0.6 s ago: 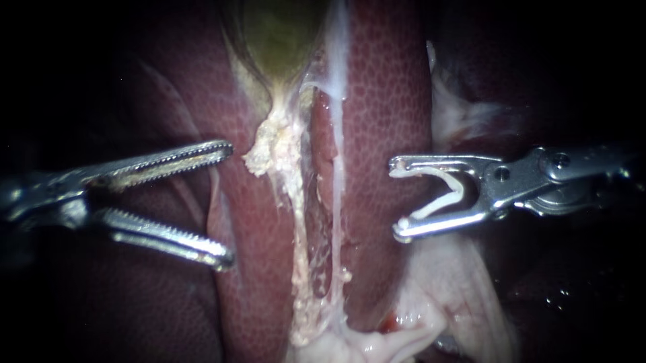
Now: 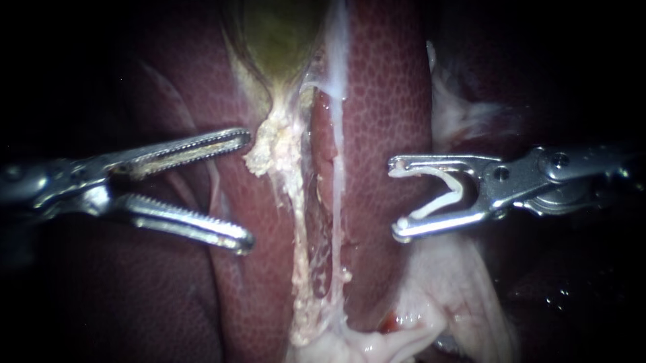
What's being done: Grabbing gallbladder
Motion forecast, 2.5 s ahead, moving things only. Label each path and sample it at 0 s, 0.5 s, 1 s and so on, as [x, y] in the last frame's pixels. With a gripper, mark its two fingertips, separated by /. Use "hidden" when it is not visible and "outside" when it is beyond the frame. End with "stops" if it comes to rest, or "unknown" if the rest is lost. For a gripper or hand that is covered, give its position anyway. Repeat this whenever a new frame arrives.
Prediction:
green gallbladder with pale duct: [280, 69] [280, 69] [282, 70] [283, 71] [273, 67] [261, 64]
left gripper: [248, 136]/[250, 243] [273, 111]/[282, 211] [286, 131]/[289, 166] [288, 143]/[288, 152] [247, 116]/[247, 126] [216, 100]/[216, 111]

